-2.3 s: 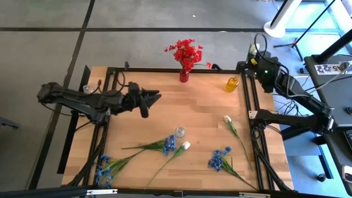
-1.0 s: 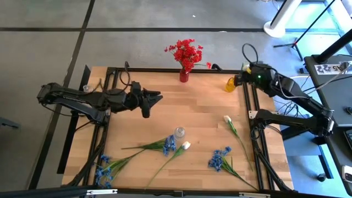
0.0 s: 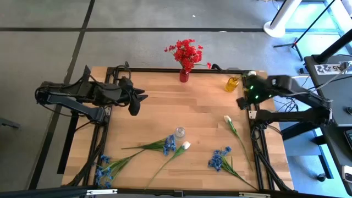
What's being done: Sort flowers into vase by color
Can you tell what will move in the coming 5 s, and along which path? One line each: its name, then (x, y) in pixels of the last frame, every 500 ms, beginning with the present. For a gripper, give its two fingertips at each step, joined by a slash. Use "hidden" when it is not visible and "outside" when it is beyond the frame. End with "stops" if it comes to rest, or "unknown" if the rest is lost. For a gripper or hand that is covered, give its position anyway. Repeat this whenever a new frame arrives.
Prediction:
white tulip: (239, 140) (239, 140) (239, 133) (236, 99) (234, 69) (237, 62) (238, 63) (235, 68) (233, 65) stops
robot's left gripper: (145, 92)/(147, 96) (145, 94)/(147, 98) (145, 95)/(148, 99) (145, 95)/(148, 99) (148, 89)/(150, 93) (148, 89)/(150, 93) (148, 89)/(150, 93) (144, 83)/(146, 87) (146, 89)/(147, 94) (158, 120)/(158, 127) (155, 147)/(156, 155)
robot's right gripper: (238, 106)/(246, 103) (228, 127)/(236, 124) (229, 124)/(233, 121) (222, 115)/(222, 115) (235, 48)/(235, 48) (239, 42)/(239, 41) (238, 47)/(239, 47) (236, 65)/(240, 63) (238, 62)/(247, 59) (232, 63)/(238, 58) (227, 85)/(229, 78)

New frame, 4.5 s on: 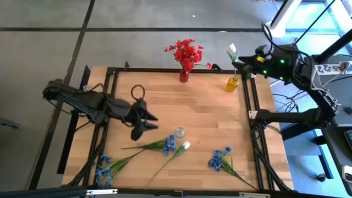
white tulip: (168, 162) (168, 162) (168, 162) (169, 161) (169, 159) (177, 158) (194, 120) (195, 119) (194, 118) (194, 117) (203, 107)
robot's left gripper: (158, 120)/(158, 127) (155, 147)/(156, 155) (166, 167)/(167, 175) (173, 155)/(176, 160) (174, 153)/(176, 156) (183, 156)/(184, 156) (196, 121)/(196, 122) (198, 118)/(198, 119) (195, 122)/(195, 127) (169, 121)/(168, 129) (160, 125)/(156, 133)
robot's right gripper: (232, 63)/(238, 58) (227, 85)/(229, 78) (225, 113)/(226, 104) (231, 143)/(229, 131) (230, 151)/(228, 139) (227, 143)/(226, 131) (202, 125)/(201, 113) (197, 118)/(196, 108) (196, 114)/(196, 114) (196, 114)/(196, 113) (201, 97)/(201, 97)

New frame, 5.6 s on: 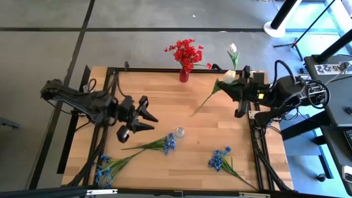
white tulip: (215, 91) (215, 79) (255, 59) (246, 59) (243, 61) (246, 59) (239, 65) (235, 69) stops
robot's left gripper: (157, 122)/(154, 128) (156, 107)/(153, 113) (150, 101)/(148, 107) (150, 102)/(147, 108) (149, 107)/(146, 113) (147, 104)/(144, 110) (147, 102)/(144, 108) (149, 107)/(146, 112) (158, 130)/(157, 134) (153, 144)/(153, 148) (157, 143)/(158, 147)
robot's right gripper: (217, 84)/(217, 84) (215, 73)/(215, 73) (251, 53)/(251, 53) (249, 49)/(249, 49) (244, 51)/(244, 51) (249, 50)/(249, 50) (241, 56)/(242, 56) (235, 68)/(242, 65) (238, 67)/(248, 63) stops

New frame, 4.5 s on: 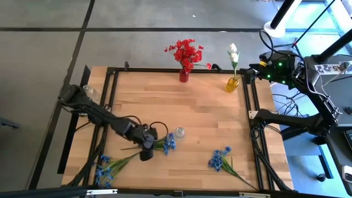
blue flower bunch: (154, 145) (156, 143) (162, 127) (175, 109) (183, 113) (183, 119) (186, 128) stops
blue flower bunch: (117, 166) (117, 166) (117, 166) (117, 166) (117, 166) (117, 166) (117, 166) (117, 166) (118, 163) (127, 147) (138, 130)
robot's left gripper: (153, 144)/(153, 148) (157, 143)/(158, 147) (159, 131)/(159, 131) (174, 110)/(174, 110) (182, 117)/(182, 117) (181, 120)/(181, 120) (168, 125)/(168, 130) (125, 156)/(128, 160) (112, 163)/(116, 168) (119, 162)/(120, 164) (136, 127)/(136, 127)
robot's right gripper: (240, 70)/(249, 66) (240, 70)/(249, 65) (242, 71)/(251, 65) (242, 71)/(251, 66) (242, 72)/(251, 66) (242, 72)/(251, 67) (242, 74)/(251, 69) (243, 75)/(252, 70) (242, 75)/(251, 69) (242, 74)/(251, 68) (237, 67)/(245, 59)

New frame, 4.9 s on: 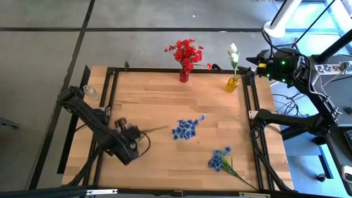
blue flower bunch: (134, 135) (153, 112) (173, 90) (182, 88) (189, 92) (206, 78) (215, 97) (211, 143) (209, 140) (194, 129) (185, 130)
robot's left gripper: (133, 137)/(133, 137) (147, 89)/(147, 89) (166, 81)/(166, 81) (184, 87)/(184, 87) (189, 90)/(188, 91) (176, 84)/(178, 91) (154, 104)/(157, 111) (159, 118)/(162, 123) (163, 133)/(166, 139) (172, 130)/(175, 135) (175, 130)/(177, 136)
robot's right gripper: (238, 67)/(246, 60) (234, 67)/(241, 62) (209, 69)/(210, 69) (190, 91)/(190, 92) (191, 97)/(191, 97) (193, 81)/(193, 81) (213, 101)/(213, 101) (209, 146)/(209, 146) (203, 140)/(203, 140) (191, 132)/(191, 132) (185, 132)/(185, 132)

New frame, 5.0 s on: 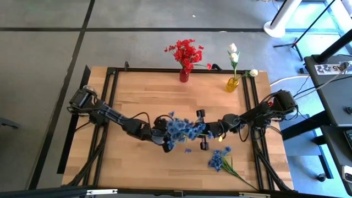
blue flower bunch: (181, 129) (180, 124) (179, 121) (178, 120) (178, 120) (178, 120) (178, 120) (178, 120) (178, 120) (178, 116) (175, 110)
blue flower bunch: (185, 130) (184, 121) (184, 115) (184, 114) (184, 114) (184, 114) (184, 114) (184, 114) (183, 113) (181, 107) (179, 102)
blue flower bunch: (229, 167) (229, 167) (229, 167) (229, 167) (229, 167) (223, 157) (213, 142) (204, 126) (196, 118) (195, 116) (196, 112)
clear glass vase: hidden hidden (183, 127) (183, 127) (183, 127) (183, 127) (183, 127) (183, 127) (182, 127) (181, 123) (181, 115)
robot's left gripper: (175, 130)/(177, 136) (173, 128)/(176, 134) (172, 129)/(175, 135) (158, 132)/(160, 138) (156, 132)/(159, 138) (156, 133)/(159, 138) (160, 125)/(164, 129) (165, 128)/(169, 133) (168, 130)/(172, 134) (169, 129)/(172, 134) (167, 118)/(170, 123)
robot's right gripper: (185, 132)/(185, 132) (185, 125)/(185, 124) (185, 126)/(186, 119) (217, 147)/(221, 136) (230, 171)/(235, 161) (223, 164)/(224, 162) (202, 143)/(202, 142) (196, 128)/(196, 127) (192, 120)/(192, 119) (189, 118)/(189, 117) (191, 112)/(191, 111)

